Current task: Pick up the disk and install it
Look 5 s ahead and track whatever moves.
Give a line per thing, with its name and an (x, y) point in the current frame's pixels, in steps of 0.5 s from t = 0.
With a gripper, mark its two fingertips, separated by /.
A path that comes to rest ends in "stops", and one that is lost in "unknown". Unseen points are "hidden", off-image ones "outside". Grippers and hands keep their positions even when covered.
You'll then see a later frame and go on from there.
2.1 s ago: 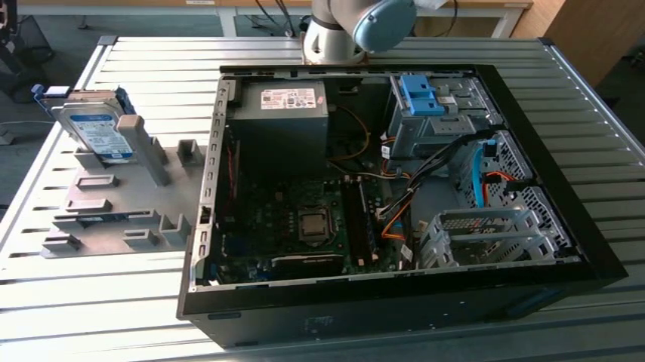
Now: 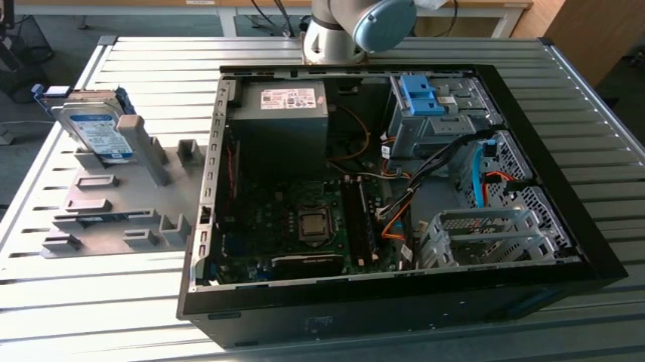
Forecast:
gripper: (16, 70)/(16, 70) (18, 69)/(17, 70) (27, 69)/(27, 70) (28, 70)/(27, 70) (28, 70)/(28, 70) (28, 70)/(28, 70) (31, 70)/(30, 70) (39, 69)/(38, 70) (39, 69)/(39, 70) (41, 68)/(38, 71) (46, 63)/(32, 76)

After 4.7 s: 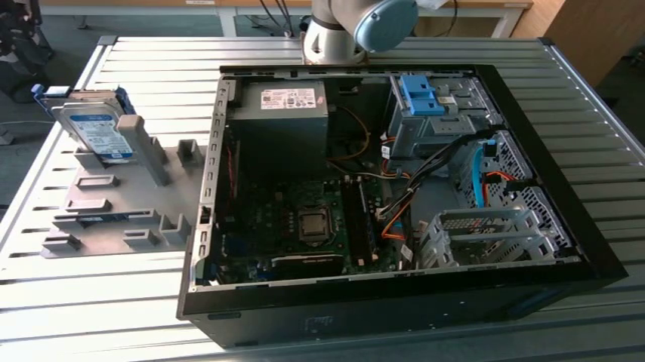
gripper: (43, 67)/(36, 73) (46, 62)/(32, 76) (48, 61)/(30, 77) (48, 61)/(30, 78) (48, 63)/(31, 81) (50, 68)/(34, 86) (59, 72)/(44, 90) (60, 73)/(44, 90) stops

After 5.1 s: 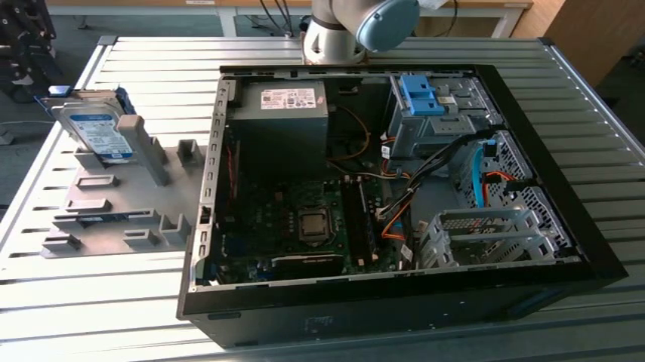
gripper: (60, 77)/(47, 95) (60, 80)/(47, 97) (61, 82)/(48, 99) (64, 85)/(52, 102) (68, 89)/(55, 106) (71, 93)/(59, 110) (72, 95)/(60, 112) stops

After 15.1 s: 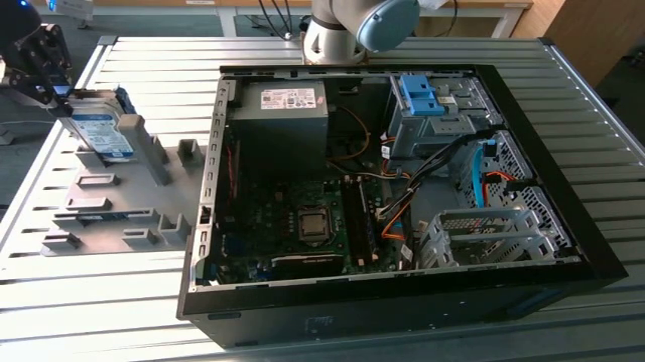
hard disk in blue caddy: (97, 126) (95, 123) (94, 120) (92, 118) (91, 116) (90, 114) (89, 112) (88, 111) stops
gripper: (76, 104)/(69, 117) (74, 102)/(67, 115) (72, 99)/(65, 111) (70, 96)/(63, 108) (68, 94)/(61, 106) (67, 92)/(60, 105) (65, 90)/(58, 102) (64, 88)/(57, 101) (64, 88)/(56, 101) stops

